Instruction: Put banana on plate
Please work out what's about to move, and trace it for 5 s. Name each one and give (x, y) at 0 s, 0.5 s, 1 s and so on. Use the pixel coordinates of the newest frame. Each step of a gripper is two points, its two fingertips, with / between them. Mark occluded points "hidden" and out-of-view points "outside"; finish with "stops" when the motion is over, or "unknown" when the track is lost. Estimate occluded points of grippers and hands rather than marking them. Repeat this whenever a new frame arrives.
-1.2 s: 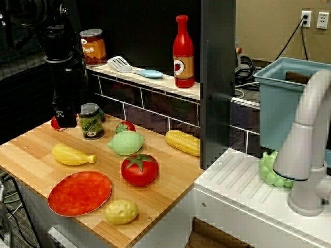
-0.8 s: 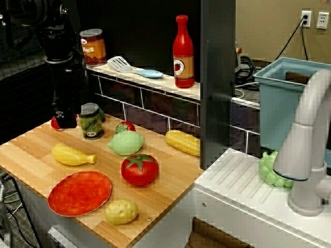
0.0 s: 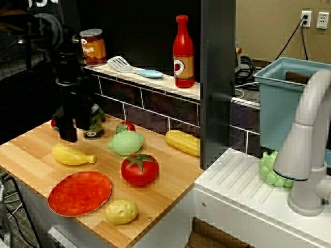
yellow toy banana: (72, 156) (72, 156) (72, 156) (72, 156) (72, 156) (74, 153) (76, 144) (73, 123) (59, 131) (53, 152) (55, 173)
black robot gripper: (70, 141)/(84, 128) (55, 135)/(71, 122) (53, 132)/(67, 120) (58, 143)/(72, 131) (59, 152)/(73, 140) (61, 160)/(73, 148) (63, 156)/(73, 145) (59, 134)/(70, 123) (44, 143)/(56, 132) (35, 166)/(49, 152) (35, 188)/(50, 173)

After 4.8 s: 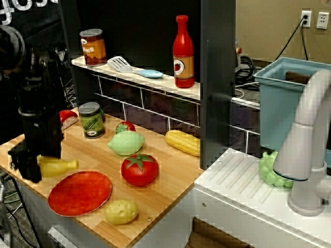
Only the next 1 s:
yellow toy banana: (51, 166) (62, 184) (75, 198)
black robot gripper: (33, 181)/(47, 166) (41, 196)/(57, 180) (49, 203)/(72, 184)

